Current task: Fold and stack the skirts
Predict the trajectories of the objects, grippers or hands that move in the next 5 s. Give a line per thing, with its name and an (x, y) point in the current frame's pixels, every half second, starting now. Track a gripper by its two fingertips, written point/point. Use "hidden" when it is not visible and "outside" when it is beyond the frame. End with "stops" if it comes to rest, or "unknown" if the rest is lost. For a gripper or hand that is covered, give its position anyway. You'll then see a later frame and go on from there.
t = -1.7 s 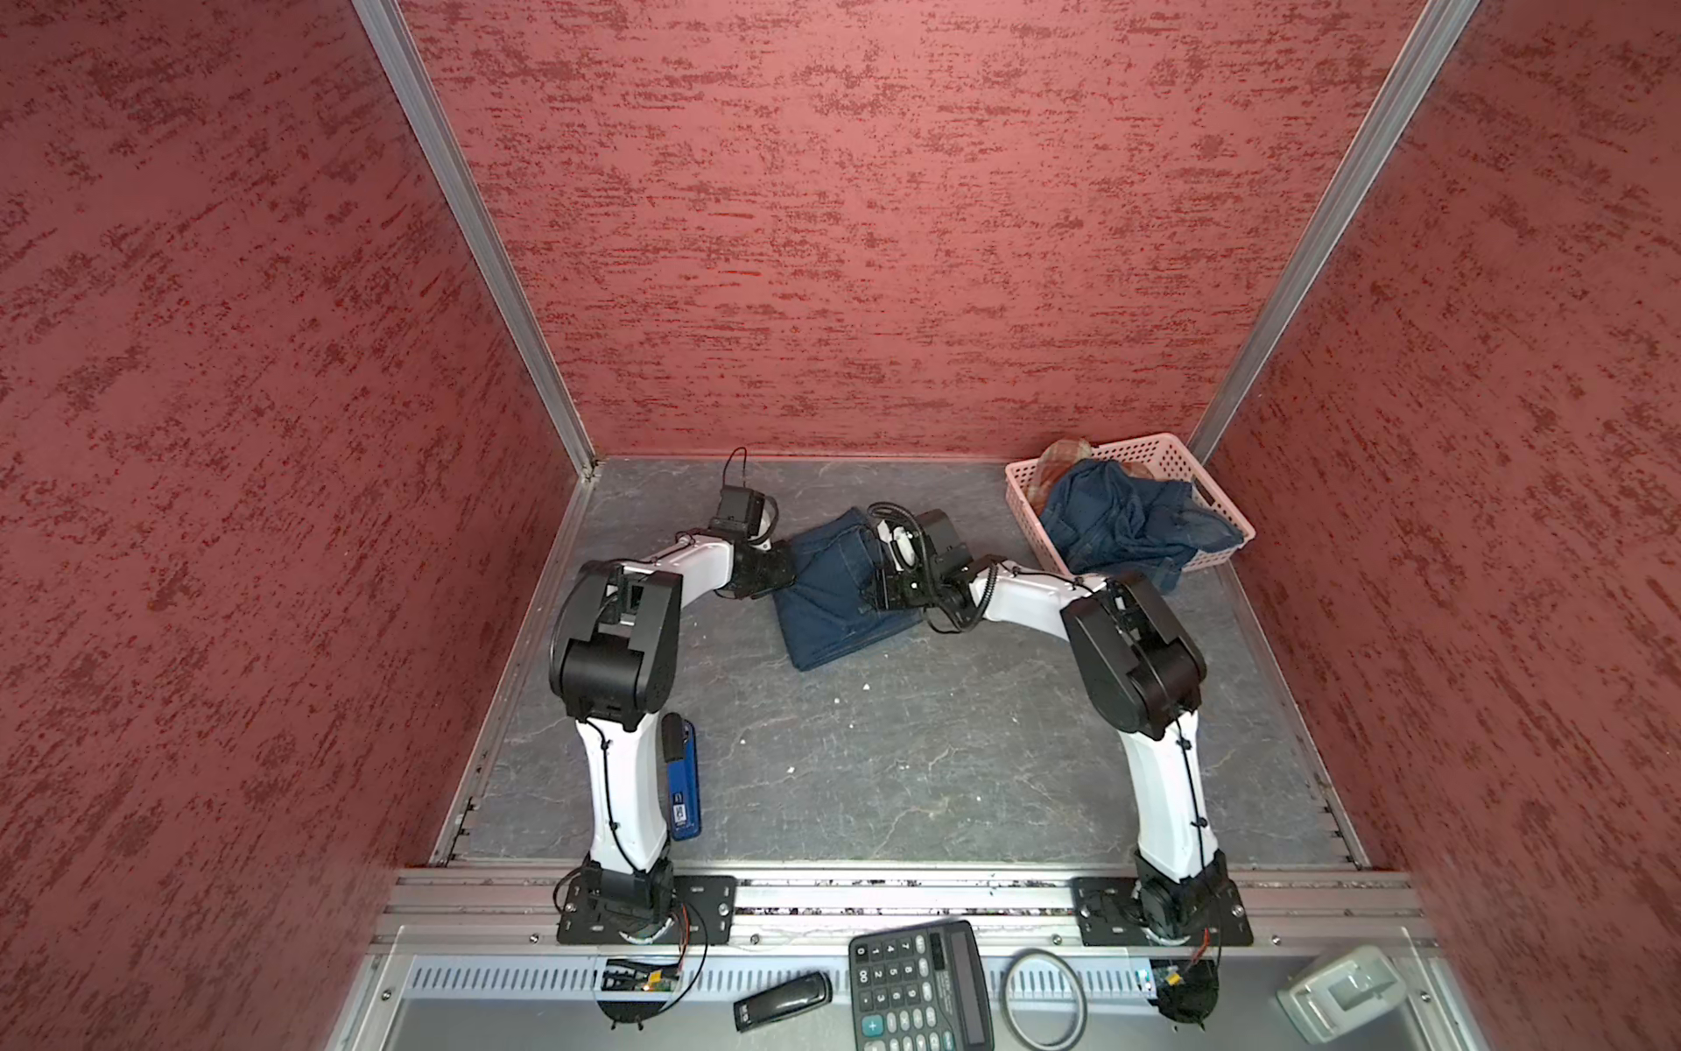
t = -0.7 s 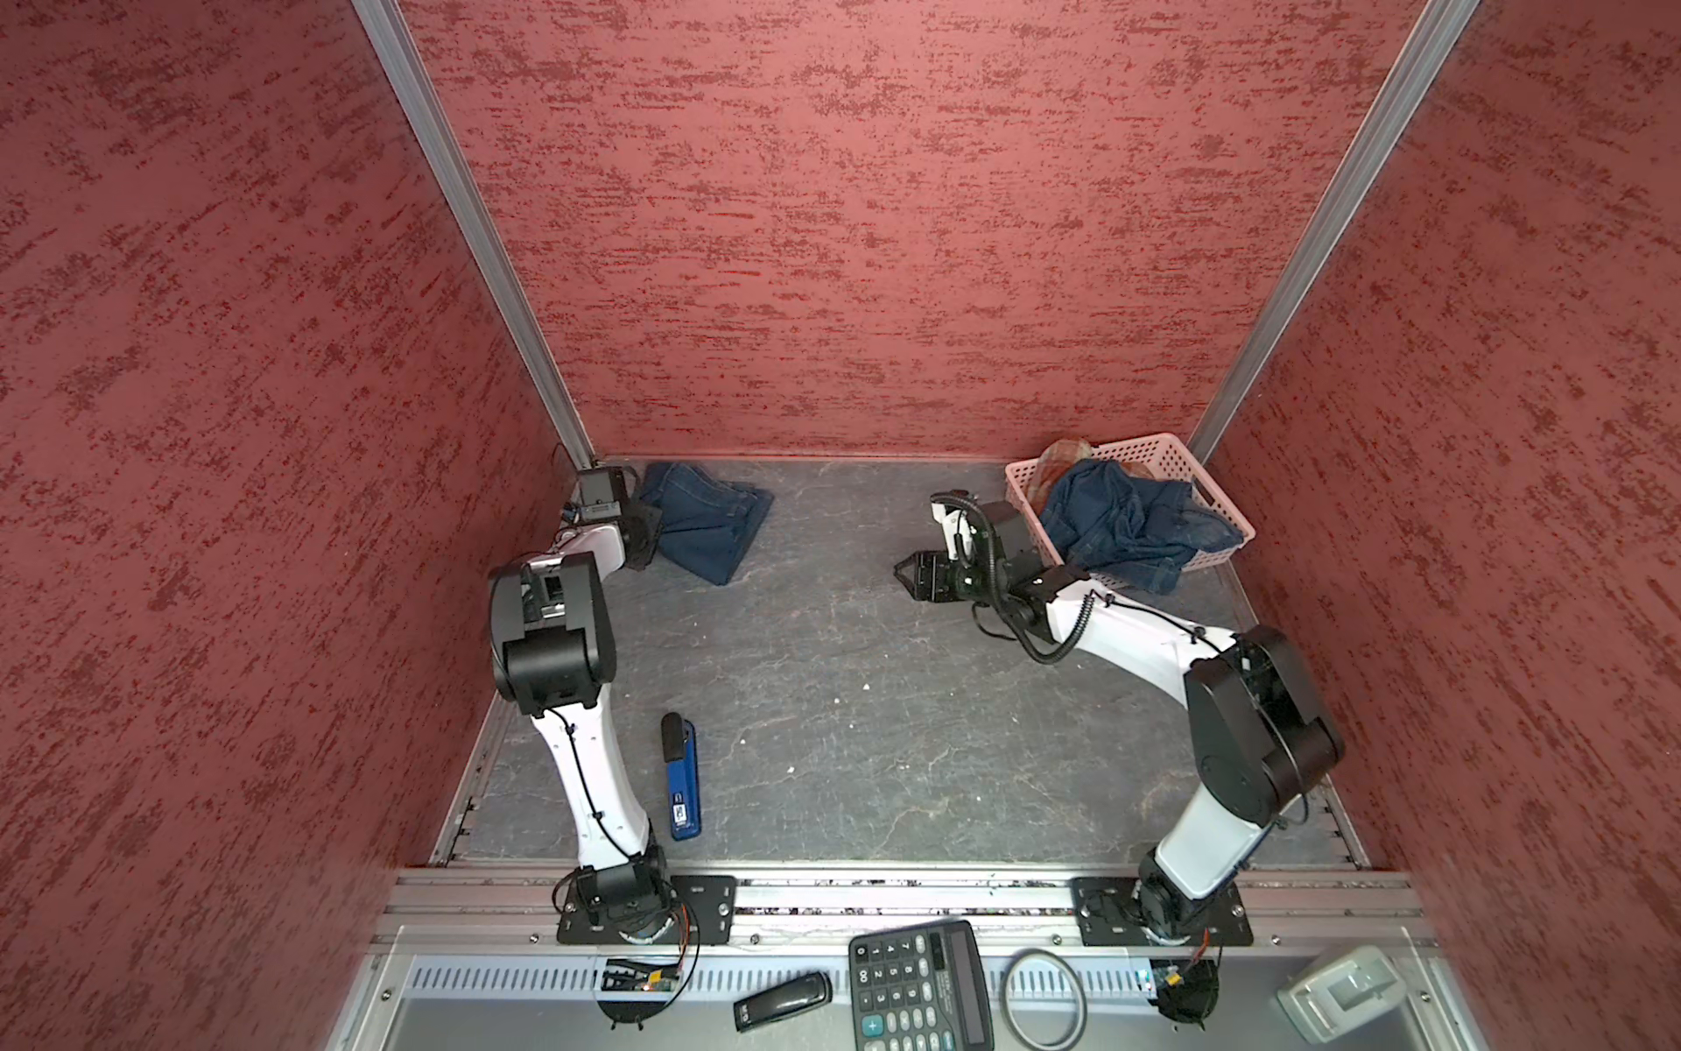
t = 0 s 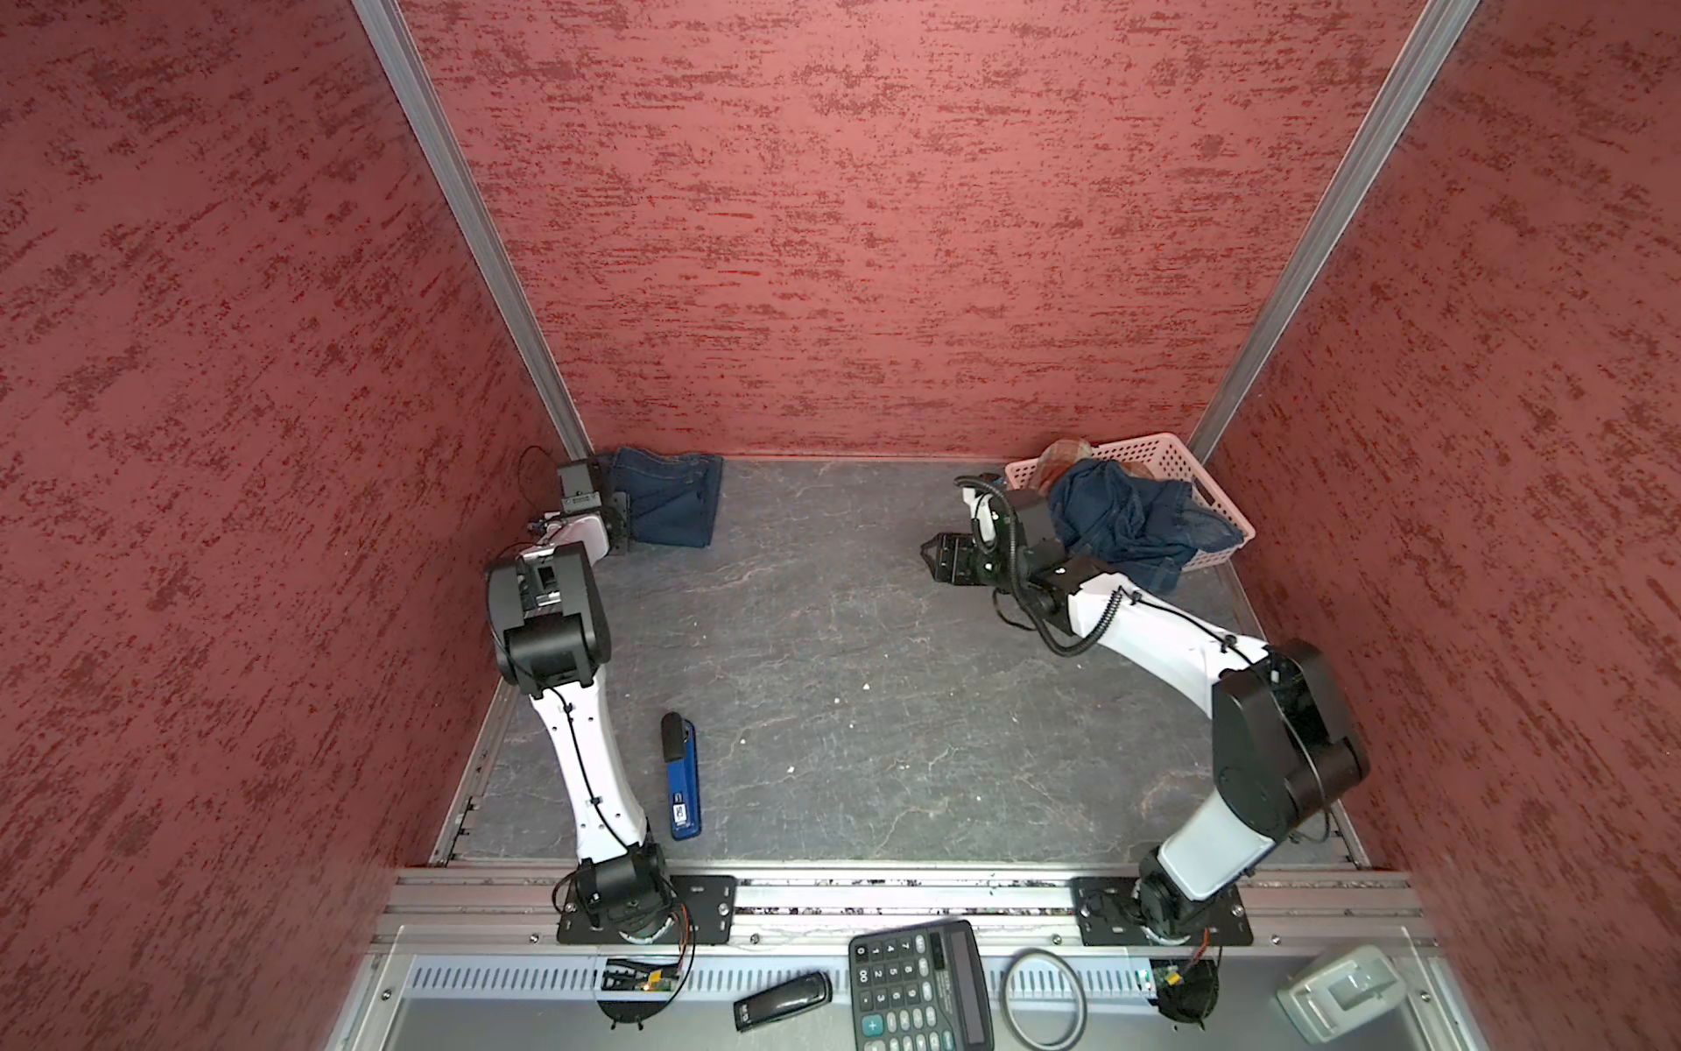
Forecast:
button-front denim skirt: (1129, 523) (1129, 523) (1129, 523) (1125, 524) (1128, 506) (1089, 432) (960, 429) (865, 551) (862, 570) stops
robot's left gripper: (619, 532)/(618, 505) (628, 526)/(653, 477) (691, 512)/(743, 486) (728, 494)/(784, 481) (735, 479)/(794, 470) (745, 522)/(801, 508) (714, 541)/(767, 515) (708, 565)/(762, 538) (731, 636)/(790, 617) (723, 652)/(779, 635) (763, 622)/(764, 621)
robot's right gripper: (925, 549)/(963, 550) (1062, 485)/(1106, 503) (1137, 506)/(1179, 530) (1169, 531)/(1184, 540) (1207, 473)/(1209, 474) (1164, 269)/(1167, 270) (1011, 205)/(1014, 205) (962, 424)/(1013, 435) (938, 604)/(974, 607) (919, 631)/(950, 633) (928, 625)/(930, 625)

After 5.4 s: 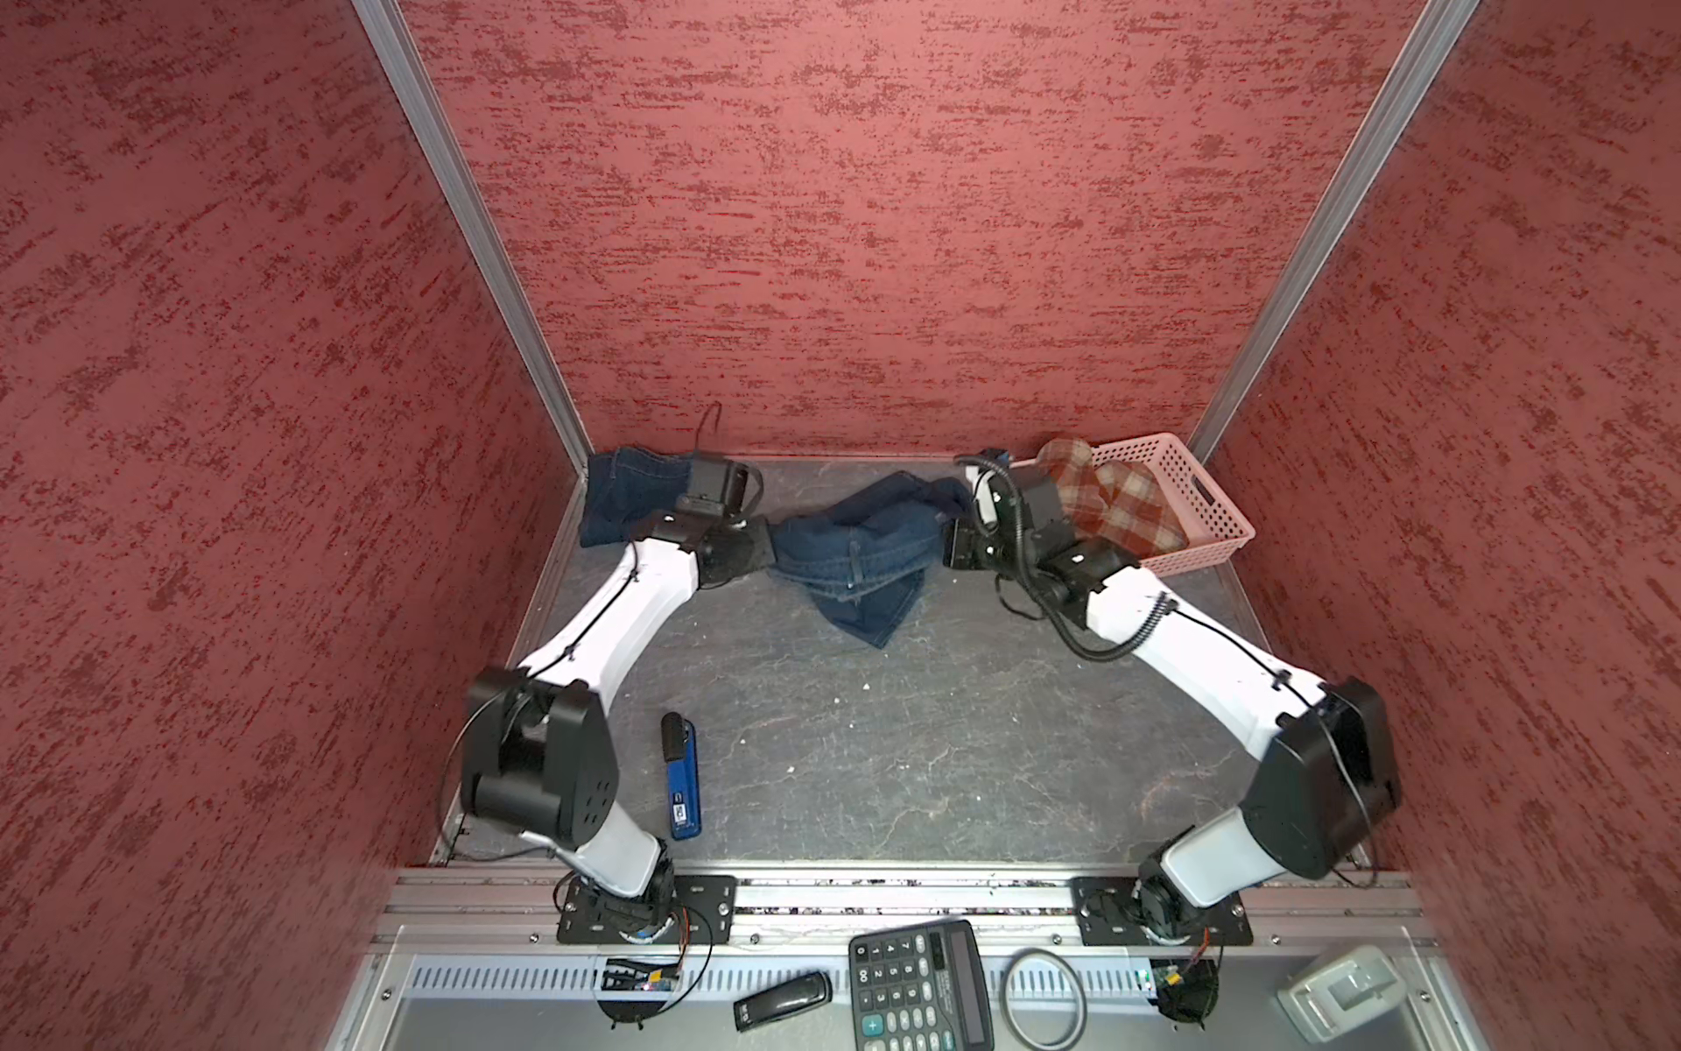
button-front denim skirt: (864, 554) (865, 570) (866, 585) (867, 591) stops
robot's left gripper: (755, 555)/(758, 554) (738, 469)/(742, 469) (737, 486)/(769, 474) (740, 534)/(798, 521) (786, 582)/(842, 578) (777, 621)/(834, 618) (779, 621)/(835, 617) (788, 587)/(844, 577) (876, 543)/(929, 538) (901, 526)/(941, 502) (837, 476)/(867, 443)
robot's right gripper: (945, 531)/(948, 531) (1035, 434)/(1039, 434) (956, 436)/(983, 448) (983, 514)/(1022, 528) (982, 598)/(1017, 613) (999, 603)/(1020, 619) (1007, 604)/(1009, 607) (1015, 636)/(1016, 637) (1019, 673)/(1020, 674) stops

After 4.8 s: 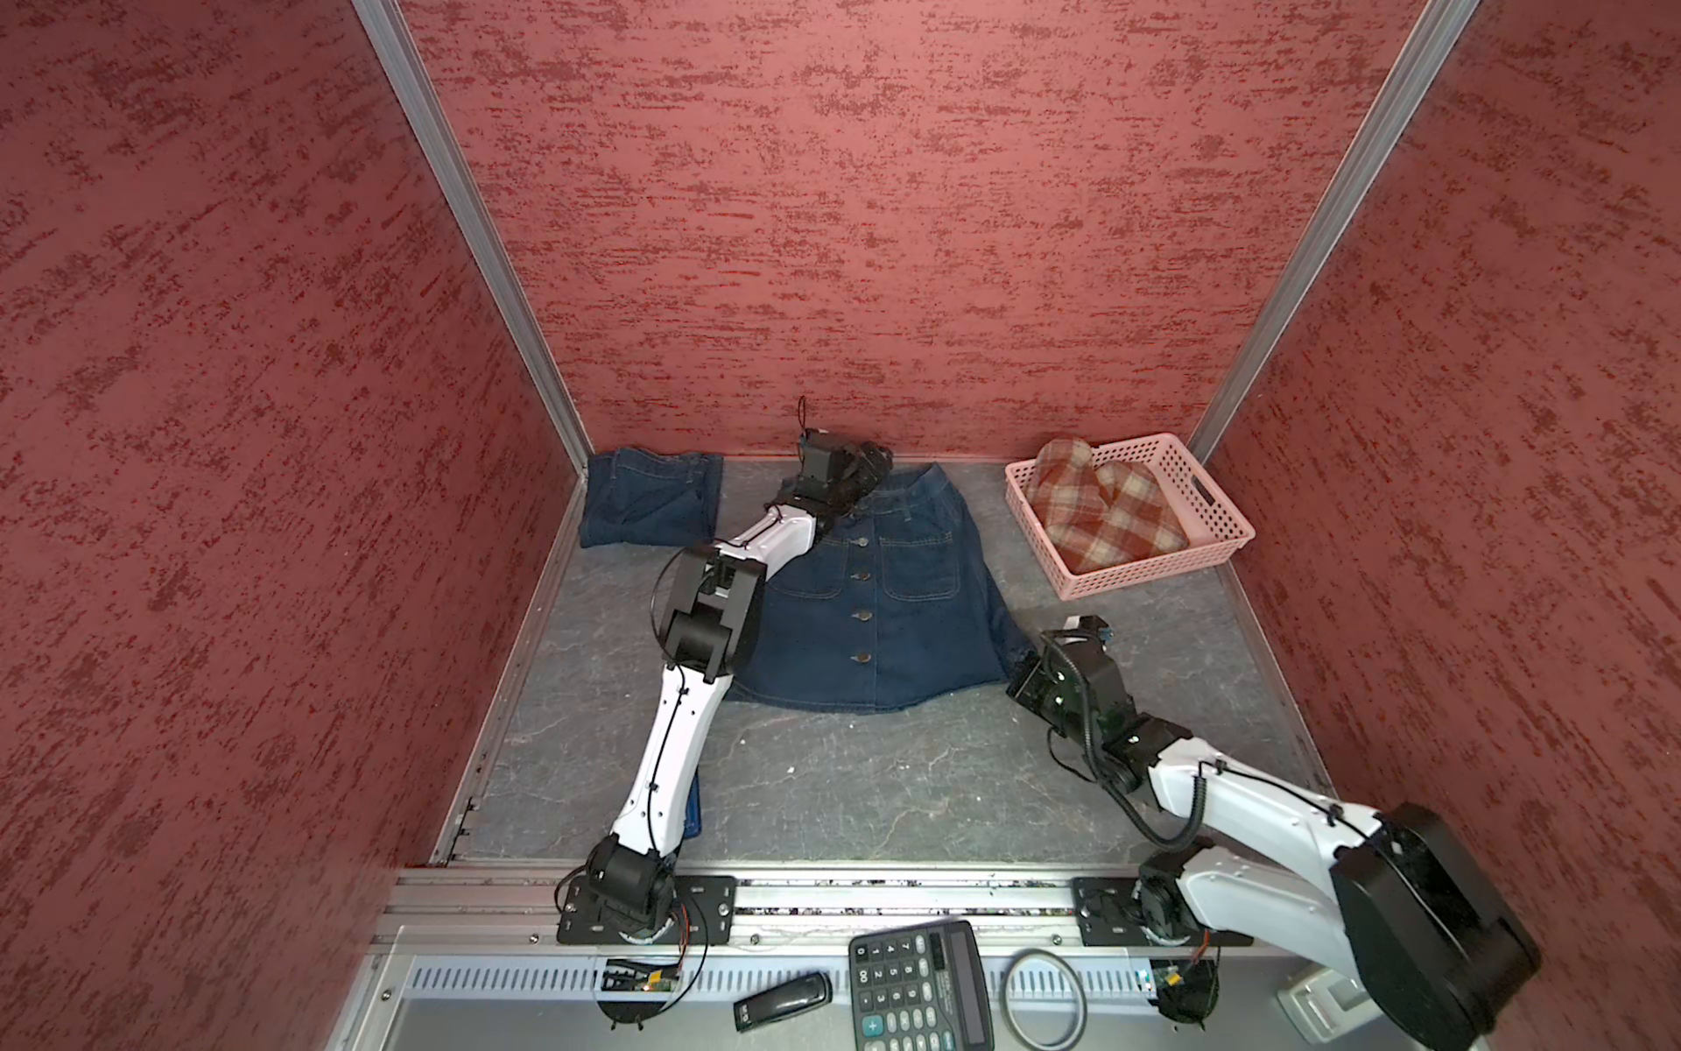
button-front denim skirt: (872, 596) (875, 602) (890, 612) (883, 610) (870, 608) (867, 615) (873, 628) stops
robot's left gripper: (861, 485)/(891, 452) (849, 484)/(889, 461) (811, 499)/(856, 478) (803, 514)/(849, 494) (761, 528)/(805, 503) (743, 563)/(788, 534) (749, 594)/(796, 567) (768, 650)/(817, 619) (781, 693)/(834, 664) (765, 632)/(821, 606) (692, 648)/(746, 617)
robot's right gripper: (1013, 668)/(1014, 669) (1032, 669)/(1033, 670) (1068, 653)/(1079, 697) (998, 610)/(1036, 635) (973, 616)/(1015, 626) (970, 594)/(1011, 604) (980, 599)/(1020, 611) (950, 576)/(986, 586) (903, 543)/(939, 549) (924, 542)/(966, 543) (940, 599)/(982, 596)

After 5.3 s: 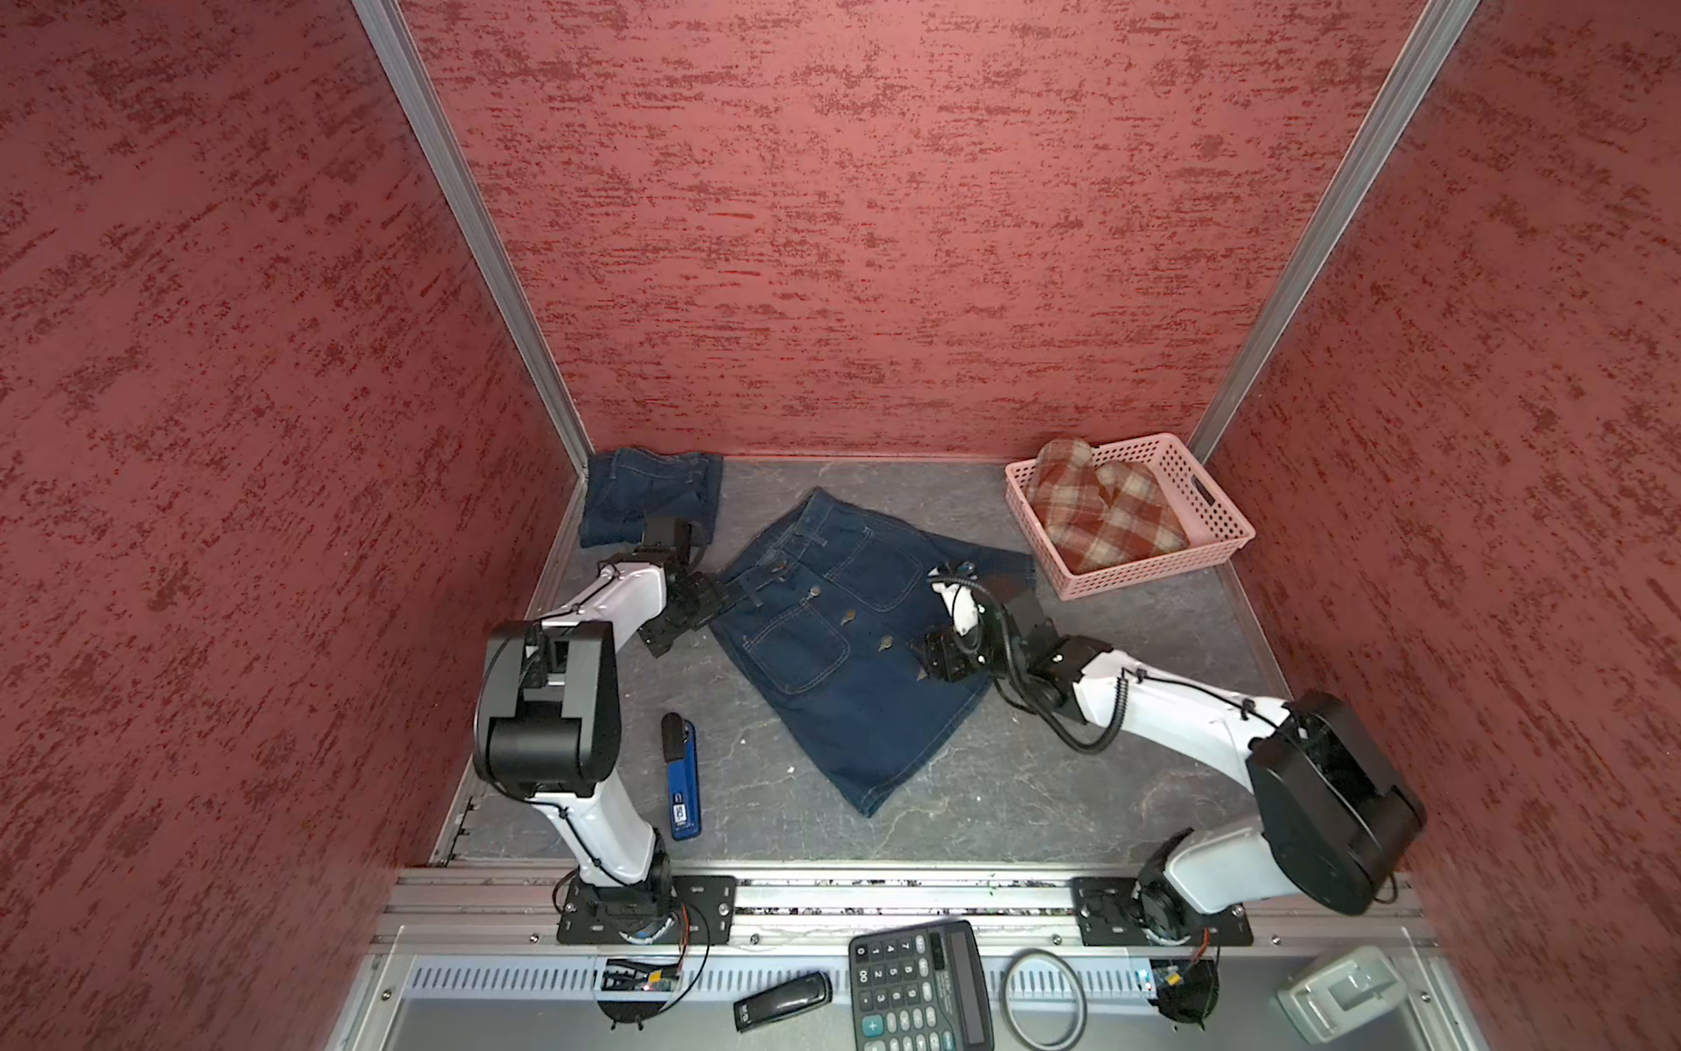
button-front denim skirt: (867, 638) (867, 638) (868, 637) (873, 630) (873, 627) (864, 623) (827, 617) (819, 631) (816, 622) (814, 603) (814, 596)
robot's left gripper: (673, 639)/(721, 608) (701, 608)/(710, 602) (709, 601)/(711, 600) (714, 597)/(716, 596) (717, 594)/(719, 593) (704, 567)/(705, 566) (676, 568)/(677, 567) (668, 564)/(670, 563) (685, 554)/(686, 553) (710, 498)/(723, 487) (705, 499)/(756, 470)
robot's right gripper: (908, 643)/(945, 626) (872, 686)/(901, 659) (848, 778)/(868, 738) (838, 822)/(853, 781) (852, 804)/(857, 793) (854, 778)/(856, 774) (875, 711)/(878, 707) (916, 668)/(919, 664) (933, 619)/(936, 616) (928, 547)/(936, 542) (934, 519)/(975, 504)

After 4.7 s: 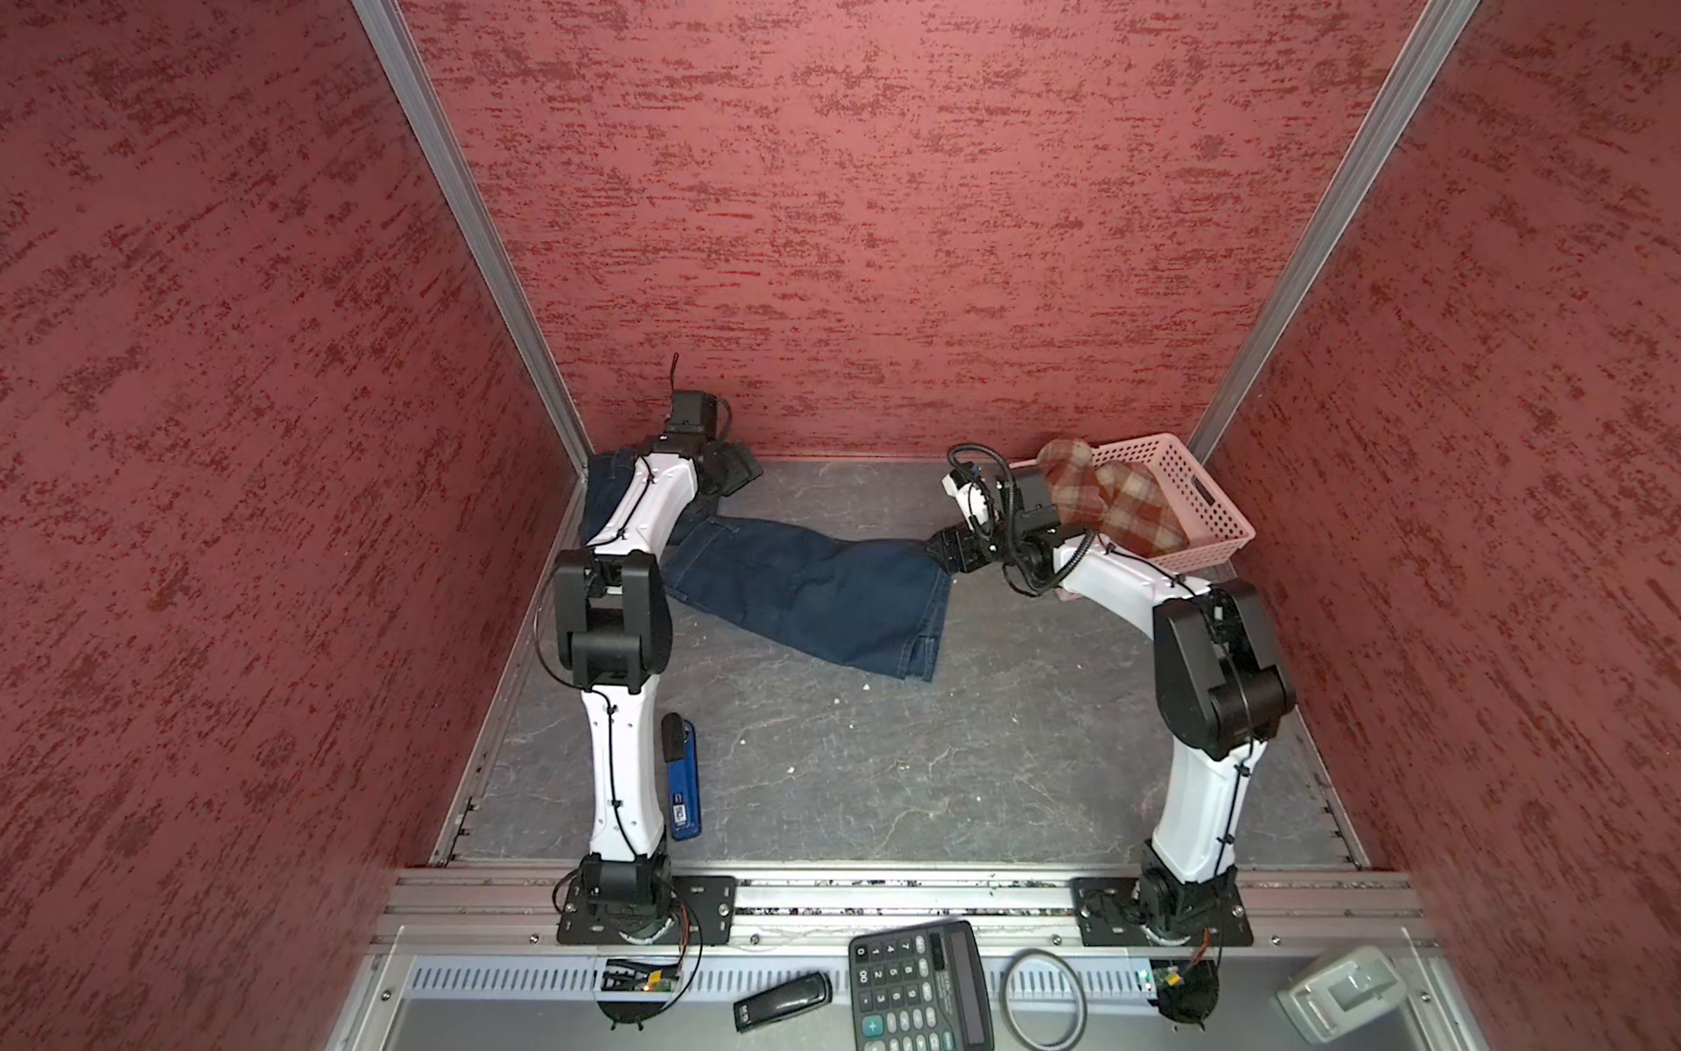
button-front denim skirt: (814, 596) (814, 596) (818, 597) (845, 599) (878, 599) (870, 602) (910, 629) (938, 654) (938, 654) (890, 647) (867, 642)
robot's left gripper: (706, 500)/(750, 471) (697, 529)/(751, 502) (688, 554)/(743, 534) (746, 578)/(798, 567) (776, 572)/(827, 559) (780, 535)/(825, 514) (853, 542)/(899, 525) (865, 549)/(911, 533) (842, 561)/(893, 550) (825, 554)/(875, 541) (801, 560)/(854, 548)
robot's right gripper: (925, 546)/(958, 532) (938, 531)/(978, 522) (937, 548)/(976, 555) (956, 534)/(999, 541) (931, 593)/(971, 592) (862, 685)/(902, 675) (960, 591)/(1000, 603) (971, 615)/(1010, 629) (963, 642)/(999, 654) (893, 640)/(925, 647) (958, 592)/(991, 609)

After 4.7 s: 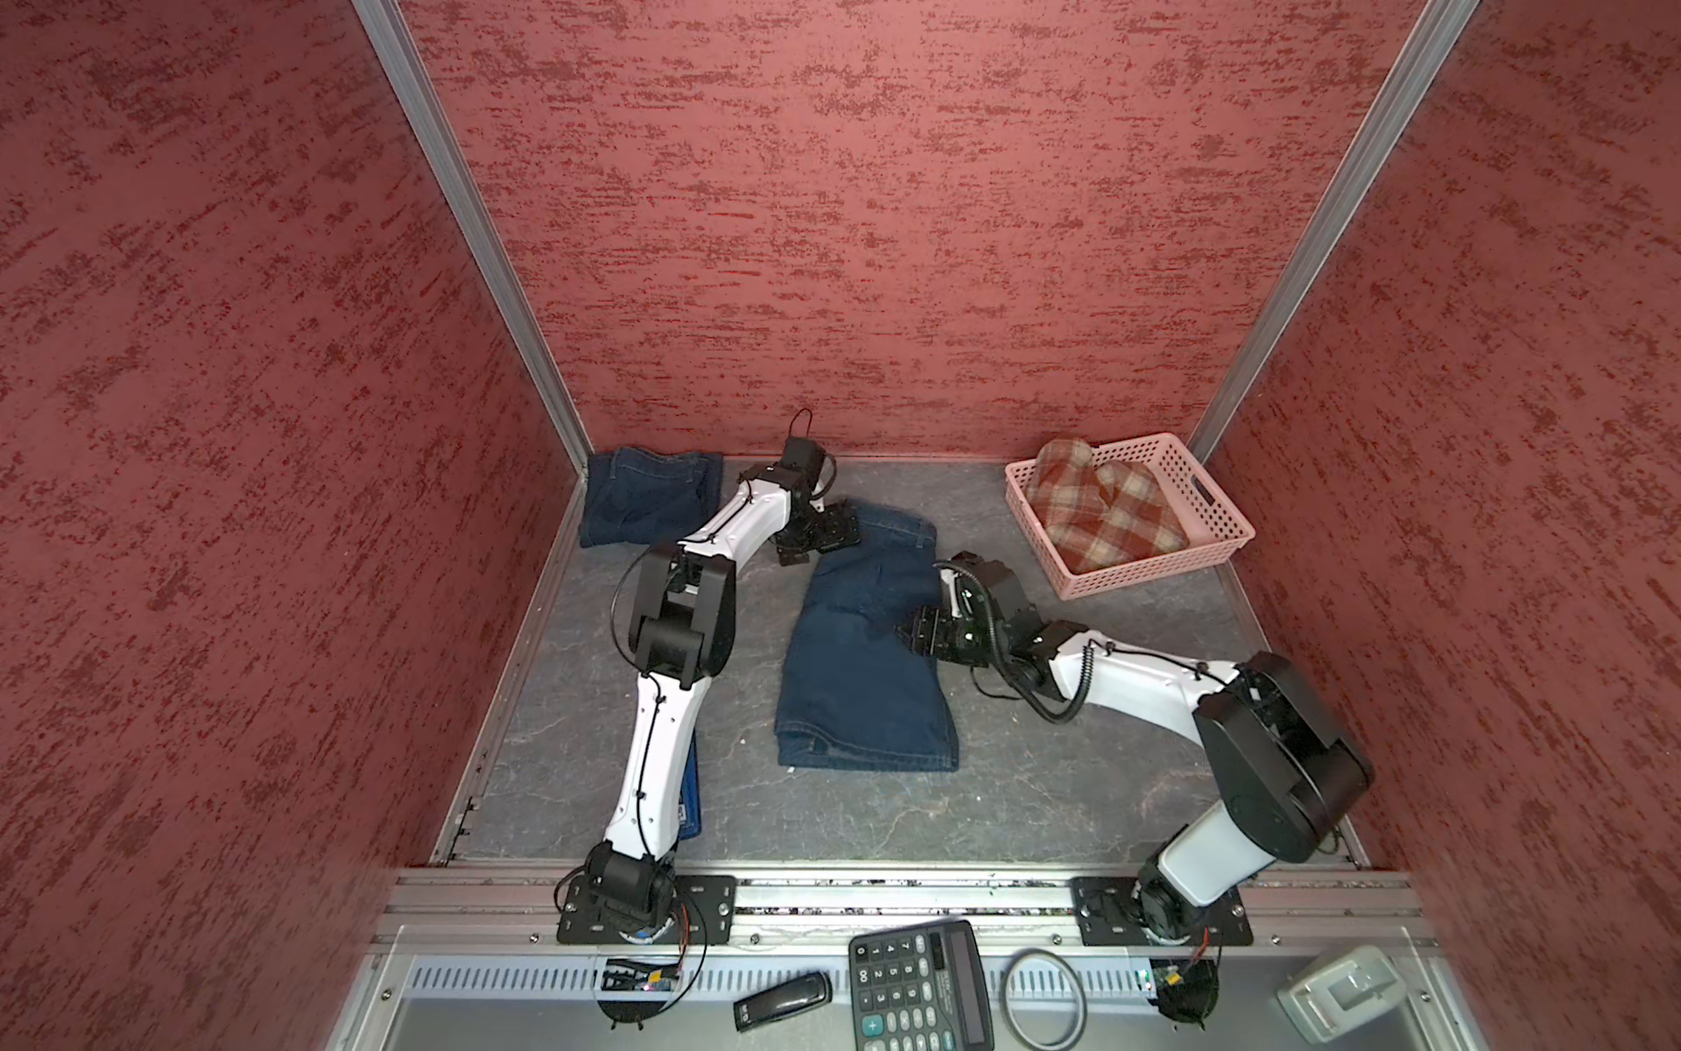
button-front denim skirt: (867, 644) (867, 641) (867, 639) (867, 638) (867, 638) (860, 644) (865, 650) (862, 651) (843, 629) (838, 609) (830, 625)
robot's left gripper: (812, 557)/(862, 543) (830, 582)/(888, 586) (903, 691)/(951, 727) (930, 739)/(969, 765) (927, 744)/(929, 745) (862, 686)/(865, 686) (889, 726)/(891, 727) (894, 751)/(896, 752) (819, 706)/(821, 707) (756, 689)/(781, 694) (754, 714)/(806, 725)
robot's right gripper: (898, 627)/(933, 635) (977, 580)/(1007, 601) (1062, 535)/(1087, 564) (1084, 529)/(1108, 559) (1089, 510)/(1116, 538) (977, 496)/(1008, 513) (941, 546)/(968, 563) (929, 546)/(936, 550) (910, 507)/(911, 509) (956, 542)/(958, 544) (958, 554)/(960, 555)

